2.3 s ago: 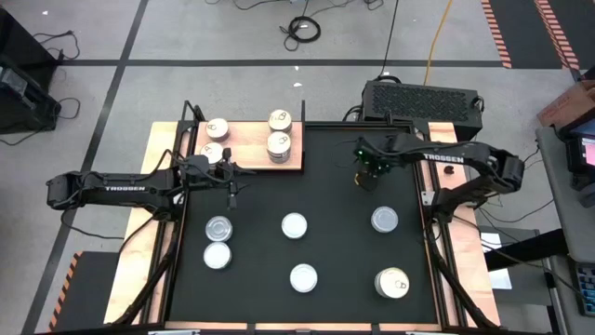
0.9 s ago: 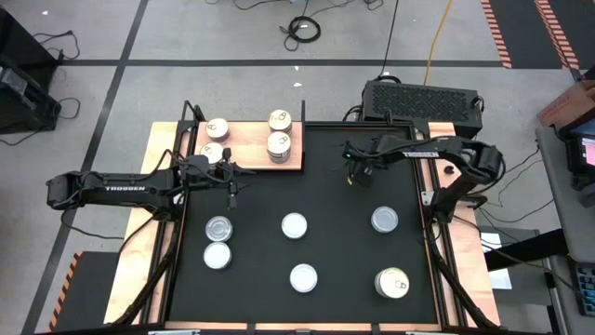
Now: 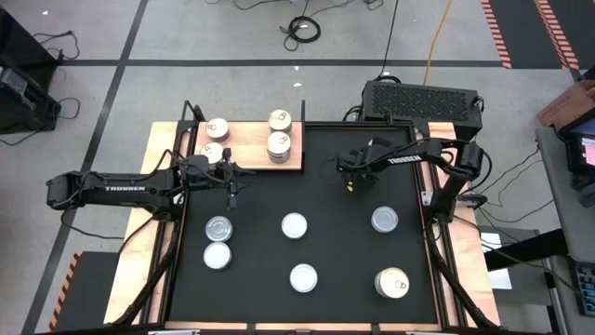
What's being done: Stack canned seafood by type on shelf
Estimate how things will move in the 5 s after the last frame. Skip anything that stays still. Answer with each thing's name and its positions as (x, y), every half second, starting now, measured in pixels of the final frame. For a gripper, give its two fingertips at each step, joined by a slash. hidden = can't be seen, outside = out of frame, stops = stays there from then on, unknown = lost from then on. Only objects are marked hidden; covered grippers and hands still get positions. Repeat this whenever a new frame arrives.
short pull-tab seafood can: (377, 151) (376, 153) (374, 155) (374, 157) (371, 160) (356, 173) (342, 187) (330, 196) (324, 199) (319, 201) (318, 200)
left gripper: (257, 172)/(255, 174) (257, 172)/(255, 174) (257, 172)/(255, 174) (257, 174)/(256, 176) (261, 178)/(259, 182) (271, 185)/(269, 191) (281, 192)/(279, 201) (292, 195)/(290, 208) (304, 192)/(305, 211) (313, 189)/(316, 213) (312, 188)/(317, 211)
right gripper: (367, 154)/(388, 152) (366, 156)/(386, 154) (364, 158)/(385, 156) (363, 157)/(384, 156) (361, 156)/(381, 158) (348, 167)/(364, 175) (334, 179)/(348, 193) (324, 187)/(336, 204) (319, 189)/(330, 208) (314, 190)/(324, 210) (316, 189)/(324, 210)

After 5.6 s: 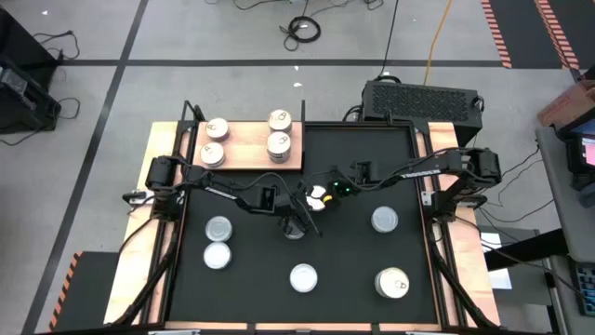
short pull-tab seafood can: (317, 198) (311, 196) (302, 191) (271, 168) (239, 145) (219, 130) (217, 127) stops
left gripper: (311, 187)/(317, 209) (307, 185)/(312, 207) (297, 179)/(304, 203) (266, 156)/(275, 179) (234, 134)/(247, 155) (214, 120)/(229, 139) (211, 118)/(226, 137) (208, 115)/(223, 134) (206, 114)/(225, 136) (204, 114)/(227, 136) (239, 174)/(252, 191)
right gripper: (317, 187)/(324, 209) (343, 183)/(347, 207) (353, 189)/(356, 207) (352, 190)/(355, 207) (350, 190)/(354, 207) (349, 191)/(353, 207) (349, 191)/(353, 207) (349, 192)/(353, 207) (349, 192)/(353, 207) (349, 192)/(353, 207) (347, 222)/(357, 228)

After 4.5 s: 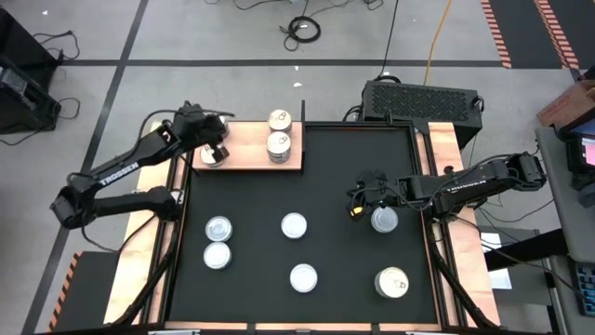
left gripper: (204, 114)/(227, 136) (239, 174)/(252, 191) (275, 235)/(278, 247) (298, 274)/(294, 282) (300, 274)/(296, 281) (310, 283)/(305, 289) (337, 276)/(333, 290) (368, 265)/(363, 288) (375, 269)/(368, 293) (387, 267)/(380, 295) (390, 266)/(383, 293)
right gripper: (349, 192)/(353, 207) (347, 222)/(357, 228) (345, 253)/(360, 249) (363, 281)/(383, 270) (379, 292)/(398, 276) stops

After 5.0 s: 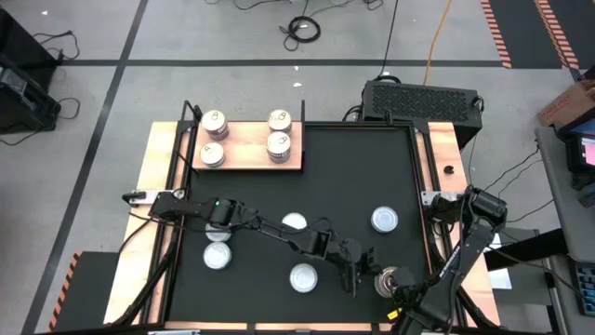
gold-lidded seafood can: (393, 283) (392, 282) (391, 281) (391, 280) (391, 279) (391, 277) (384, 269) (361, 249) (330, 222) (299, 195) (283, 188)
left gripper: (390, 266)/(383, 293) (390, 267)/(382, 293) (390, 268)/(382, 293) (390, 267)/(382, 293) (390, 266)/(382, 291) (390, 264)/(382, 289) (383, 257)/(376, 282) (360, 237)/(355, 261) (327, 211)/(327, 234) (295, 184)/(299, 207) (277, 176)/(281, 200)
right gripper: (379, 294)/(397, 276) (379, 294)/(397, 276) (379, 294)/(397, 276) (379, 294)/(397, 276) (379, 294)/(397, 276) (379, 294)/(397, 276) (380, 295)/(398, 276) (379, 291)/(397, 274) (377, 285)/(397, 270) (375, 279)/(396, 266) (359, 269)/(381, 256)

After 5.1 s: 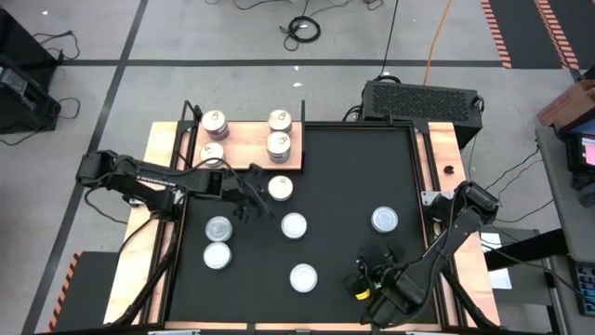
gold-lidded seafood can: (281, 188) (281, 188) (281, 187) (281, 186) (280, 185) (277, 182) (265, 177) (246, 168) (228, 156) (215, 147) (210, 145)
left gripper: (274, 176)/(278, 200) (278, 176)/(282, 200) (278, 176)/(282, 199) (277, 175)/(282, 198) (276, 174)/(281, 196) (273, 171)/(278, 194) (260, 166)/(266, 188) (241, 157)/(248, 179) (222, 146)/(231, 167) (208, 138)/(220, 158) (204, 136)/(217, 155)
right gripper: (355, 266)/(377, 253) (349, 258)/(370, 245) (347, 256)/(369, 243) stops

